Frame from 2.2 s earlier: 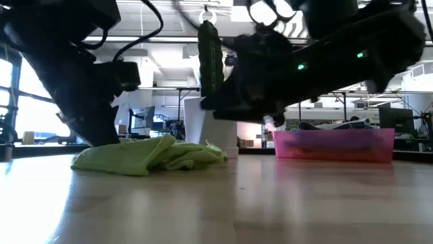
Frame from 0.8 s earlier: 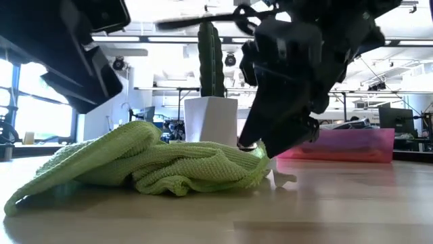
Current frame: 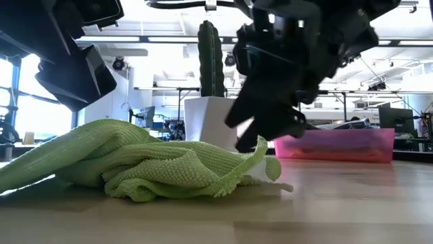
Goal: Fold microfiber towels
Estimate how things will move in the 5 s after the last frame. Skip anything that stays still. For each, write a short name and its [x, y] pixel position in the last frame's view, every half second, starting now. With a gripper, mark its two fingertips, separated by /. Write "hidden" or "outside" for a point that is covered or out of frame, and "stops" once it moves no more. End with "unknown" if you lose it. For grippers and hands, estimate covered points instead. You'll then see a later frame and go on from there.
green microfiber towel: [139, 164] [139, 164] [139, 164] [139, 164] [152, 160] [187, 152] [221, 144] [244, 139] [249, 138] [257, 139] [262, 136]
robot's left gripper: [88, 86]/[56, 47] [90, 85]/[58, 46] [90, 85]/[58, 46] [85, 86]/[55, 44] [91, 86]/[63, 46] [167, 51]/[163, 25] [209, 33]/[213, 14] [217, 73]/[234, 69] [215, 135]/[229, 140] [235, 173]/[252, 185] [231, 182]/[232, 183]
robot's right gripper: [230, 125]/[239, 148] [208, 122]/[218, 148] [237, 121]/[239, 159] [233, 132]/[239, 161] [231, 146]/[232, 148] [244, 58]/[244, 58] [242, 36]/[242, 36] [252, 81]/[252, 81] [254, 84]/[254, 84] [255, 84]/[255, 84] [272, 94]/[272, 94]

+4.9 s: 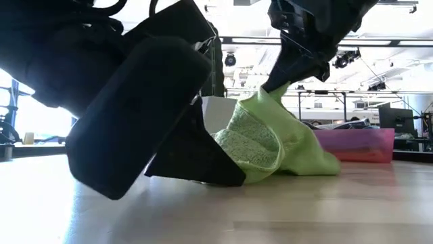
green microfiber towel: [267, 141] [243, 115] [220, 89] [209, 76] [210, 76] [206, 84] [211, 115] [217, 147] [218, 163] [215, 159] [213, 162]
robot's left gripper: [233, 190]/[234, 191] [191, 62]/[191, 62] outside outside outside outside [88, 2]/[88, 2] [115, 114]/[115, 114] [128, 135]/[128, 135] [136, 118]/[136, 118] [132, 128]/[132, 128]
robot's right gripper: [265, 90]/[265, 90] [304, 78]/[304, 78] [292, 0]/[292, 0] outside [272, 12]/[272, 12] [277, 21]/[277, 21] [359, 41]/[359, 41] [320, 90]/[320, 90] [301, 128]/[301, 128] [297, 131]/[297, 131] [295, 134]/[293, 133]

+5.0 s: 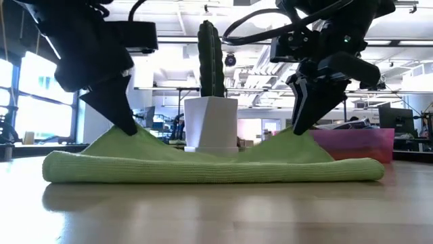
green microfiber towel: [213, 162] [210, 166] [212, 168] [210, 168] [200, 168] [249, 168] [361, 159] [358, 147] [292, 144] [252, 155] [221, 156]
robot's left gripper: [132, 128]/[132, 128] [117, 129]/[117, 135] [112, 133]/[107, 137] [112, 131]/[106, 135] [113, 131]/[108, 134] [111, 132]/[105, 135] [111, 132]/[105, 135] [119, 128]/[111, 134] [141, 127]/[138, 132] [131, 136]/[126, 143] [123, 136]/[117, 144]
robot's right gripper: [295, 134]/[293, 133] [317, 128]/[313, 132] [311, 128]/[320, 133] [314, 176]/[324, 176] [304, 173]/[307, 173] [333, 171]/[333, 171] [417, 139]/[417, 139] [363, 96]/[363, 96] [291, 103]/[291, 103] [231, 113]/[231, 113] [217, 117]/[217, 117]

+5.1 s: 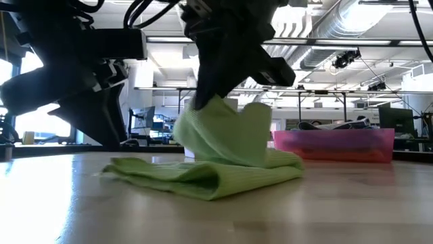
green microfiber towel: [215, 156] [204, 161] [193, 166] [186, 174] [186, 184] [186, 194] [182, 196] [181, 197] [187, 188] [203, 170] [222, 168]
robot's left gripper: [123, 136]/[118, 144] [124, 135]/[118, 143] [113, 138]/[105, 144] [123, 154]/[115, 161] [142, 168]/[141, 177] [142, 166]/[142, 175] [140, 135]/[135, 139] [120, 121]/[108, 113] [98, 185]/[63, 194] [150, 166]/[152, 166] [202, 113]/[207, 110]
robot's right gripper: [204, 110]/[204, 110] [194, 98]/[194, 98] [196, 98]/[196, 98] [217, 96]/[217, 96] [240, 68]/[240, 68] outside/[181, 31] [316, 97]/[282, 115] [310, 101]/[281, 101] [271, 194]/[265, 183] [259, 164]/[250, 156] [301, 121]/[296, 125]

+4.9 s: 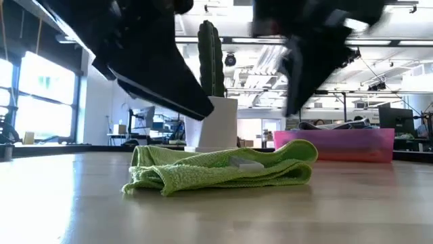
green microfiber towel: [222, 168] [222, 168] [227, 169] [225, 169] [259, 162] [313, 142] [325, 120] [334, 110] [337, 116] [337, 124] [337, 124]
robot's left gripper: [203, 112]/[208, 107] [167, 151]/[166, 158] [167, 163]/[168, 172] [169, 161]/[170, 170] [168, 158]/[168, 167] [180, 144]/[182, 151] [188, 143]/[193, 149] [184, 144]/[188, 151] [184, 144]/[188, 151] [190, 136]/[195, 142] [141, 6]/outside
robot's right gripper: [290, 113]/[285, 115] [291, 119]/[297, 135] [263, 156]/[286, 178] [252, 175]/[264, 188] [278, 170]/[278, 170] [333, 129]/[333, 129] [342, 109]/[342, 109] [337, 95]/[337, 95] [341, 102]/[343, 98] [336, 78]/[342, 72] [312, 41]/[317, 44]

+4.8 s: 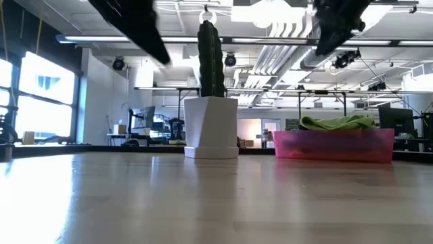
robot's left gripper: [173, 65]/[173, 64] outside outside outside [109, 8]/outside [153, 75]/[153, 75] [136, 72]/[136, 71] [132, 80]/[132, 80] [132, 81]/[132, 80] [130, 61]/[130, 60] [123, 49]/[123, 49]
robot's right gripper: [316, 58]/[323, 57] [311, 35]/[314, 42] [317, 49]/[315, 59] [331, 62]/[326, 72] [335, 72]/[329, 81] [350, 88]/[340, 97] [353, 89]/[341, 99] [348, 90]/[339, 100] [348, 90]/[339, 100] [342, 63]/[335, 77] [327, 55]/[327, 68]

